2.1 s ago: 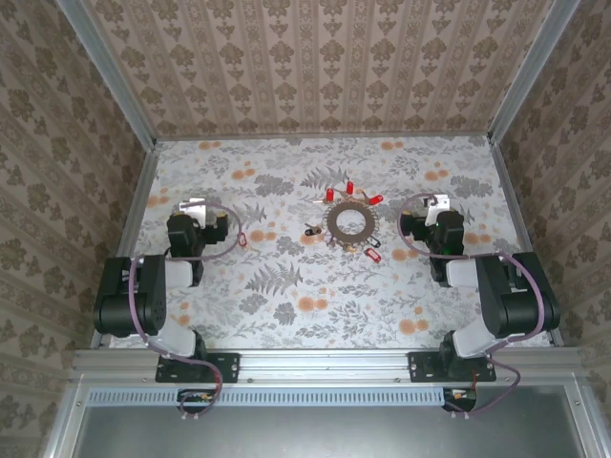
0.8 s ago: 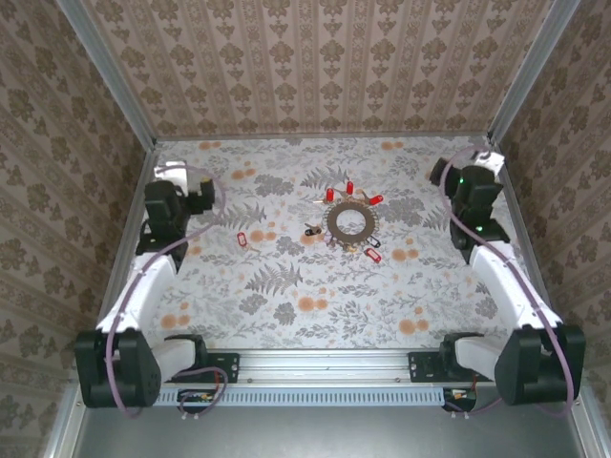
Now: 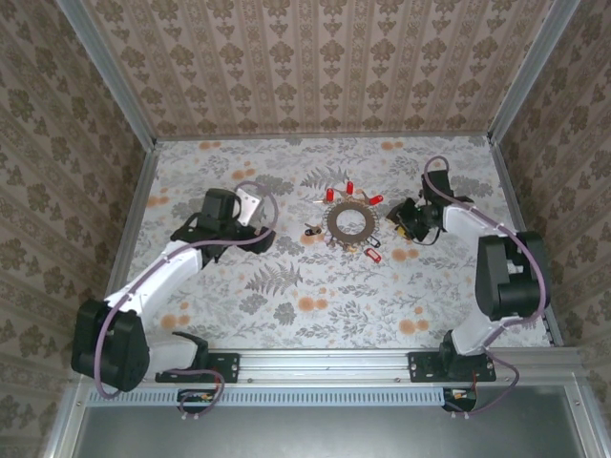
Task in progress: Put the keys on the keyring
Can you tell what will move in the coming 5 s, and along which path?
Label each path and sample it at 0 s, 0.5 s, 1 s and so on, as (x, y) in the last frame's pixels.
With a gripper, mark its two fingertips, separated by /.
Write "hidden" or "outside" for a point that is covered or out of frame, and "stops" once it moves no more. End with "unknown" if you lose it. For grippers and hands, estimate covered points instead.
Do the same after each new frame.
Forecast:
metal ring disc with tagged keys: (350, 222) (350, 222) (350, 222) (347, 225) (344, 227) (341, 235) (339, 247) (336, 257) (333, 268) (330, 270) (327, 272)
robot's left gripper: (238, 218)/(268, 233) (253, 226)/(280, 245) (256, 229)/(282, 248) (259, 228)/(285, 248) (291, 227)/(308, 256) (316, 218)/(325, 245) (300, 210)/(306, 228) (313, 233)/(315, 249) (316, 238)/(317, 249) stops
robot's right gripper: (389, 221)/(396, 229) (380, 225)/(384, 230) (375, 221)/(379, 226) (376, 223)/(377, 223) (372, 219)/(373, 220) (355, 211)/(356, 212) (344, 226)/(344, 226) (325, 243)/(325, 242) (321, 246)/(321, 245) stops

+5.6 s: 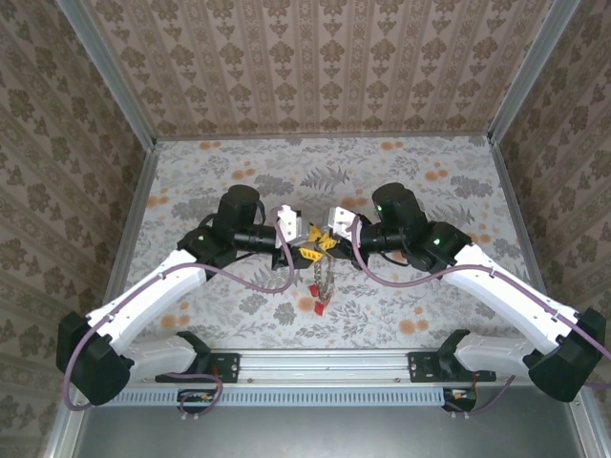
metal ring disc with tagged keys: (324, 274) (320, 274) (317, 273) (323, 268) (321, 269) (324, 267) (324, 264) (327, 271) (325, 287) stops
robot's left gripper: (322, 241)/(322, 256) (318, 242)/(319, 252) (319, 244)/(319, 249) (321, 247)/(321, 247) (316, 247)/(316, 247) (320, 251)/(320, 251) (321, 249)/(321, 249) (321, 240)/(321, 257) (306, 235)/(308, 249) (223, 222)/(242, 225) (214, 241)/(232, 232)
robot's right gripper: (320, 245)/(321, 244) (320, 245)/(321, 244) (320, 245)/(320, 244) (322, 248)/(324, 236) (334, 258)/(336, 243) (327, 255)/(327, 243) (326, 250)/(326, 249) (325, 248)/(325, 247) (330, 251)/(332, 239) (324, 301)/(318, 289) (309, 313)/(300, 302)

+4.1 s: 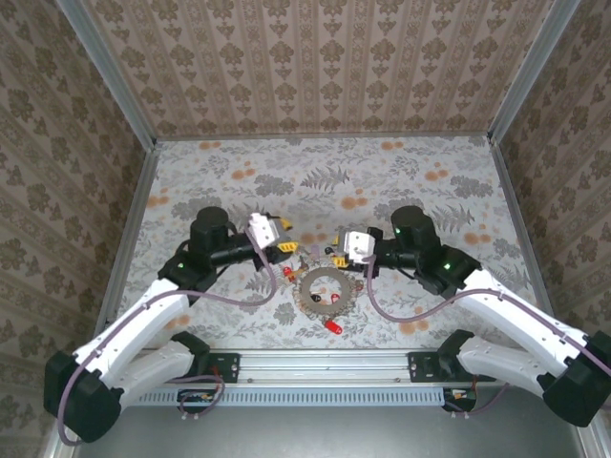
robot's left gripper: (292, 228)/(297, 243) (219, 225)/(241, 226) (216, 243)/(233, 233) (217, 246)/(234, 236) (217, 249)/(234, 239) (216, 248)/(232, 238) (217, 249)/(233, 239) (218, 249)/(234, 239) (219, 249)/(234, 239) (224, 251)/(238, 241) (224, 251)/(238, 240)
robot's right gripper: (332, 258)/(333, 244) (325, 308)/(318, 295) (307, 312)/(300, 303) (307, 314)/(302, 308) (298, 305)/(294, 301) (305, 311)/(300, 305) (308, 312)/(304, 306) (316, 318)/(311, 312) (321, 315)/(317, 311) (314, 316)/(308, 309) (317, 319)/(312, 313)

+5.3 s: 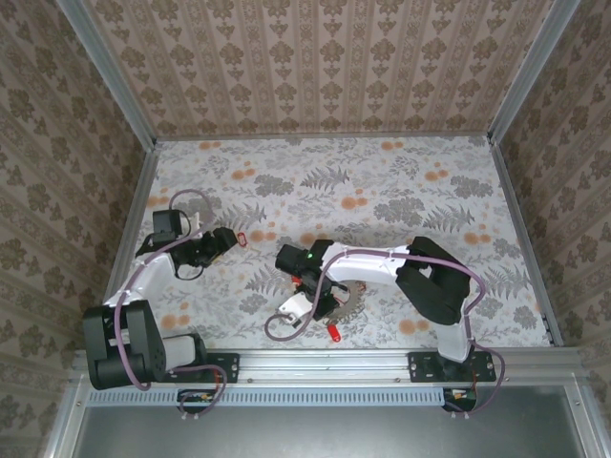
metal ring disc with tagged keys: (332, 297) (334, 287) (332, 275) (326, 267) (327, 267) (326, 272) (327, 274) (327, 270) stops
robot's left gripper: (224, 251)/(237, 240) (229, 249)/(242, 240) (267, 236)/(276, 240) (296, 243)/(300, 257) (310, 246)/(313, 261) (316, 245)/(319, 258) (322, 258)/(322, 258) (320, 262)/(320, 262) (322, 261)/(322, 261) (321, 254)/(322, 266) (304, 256)/(305, 273)
robot's right gripper: (316, 316)/(314, 313) (321, 303)/(320, 302) (325, 284)/(325, 283) (328, 258)/(328, 257) (324, 246)/(324, 245) (321, 250)/(321, 249) (320, 254)/(320, 253) (329, 263)/(329, 256) (327, 265)/(327, 255) (324, 260)/(324, 259) (328, 255)/(328, 254)

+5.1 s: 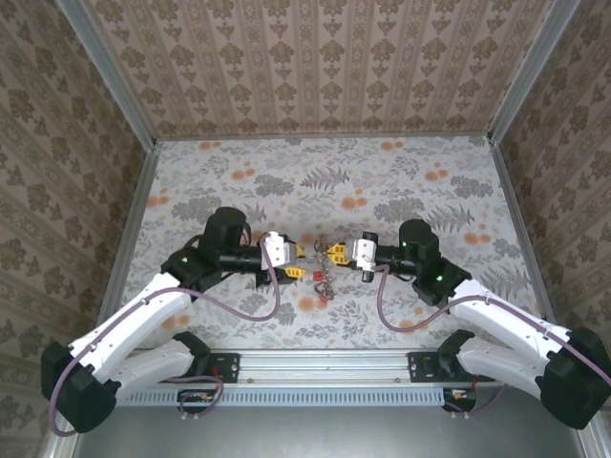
metal ring disc with tagged keys: (323, 269) (318, 273) (313, 274) (311, 275) (312, 276) (308, 269) (311, 271) (317, 279) stops
robot's left gripper: (304, 257)/(304, 271) (308, 257)/(308, 257) (313, 247)/(313, 249) (297, 247)/(298, 262) (306, 247)/(308, 262) (310, 253)/(310, 254) (305, 258)/(305, 258) (306, 260)/(306, 260) (310, 262)/(310, 262) (315, 258)/(315, 258) (316, 254)/(316, 254)
robot's right gripper: (328, 254)/(328, 253) (322, 254)/(322, 253) (316, 255)/(316, 254) (316, 254)/(316, 253) (316, 253)/(316, 252) (314, 251)/(314, 250) (318, 269)/(319, 257) (318, 268)/(318, 253) (319, 269)/(319, 261) (318, 262)/(318, 255) (318, 258)/(319, 253)

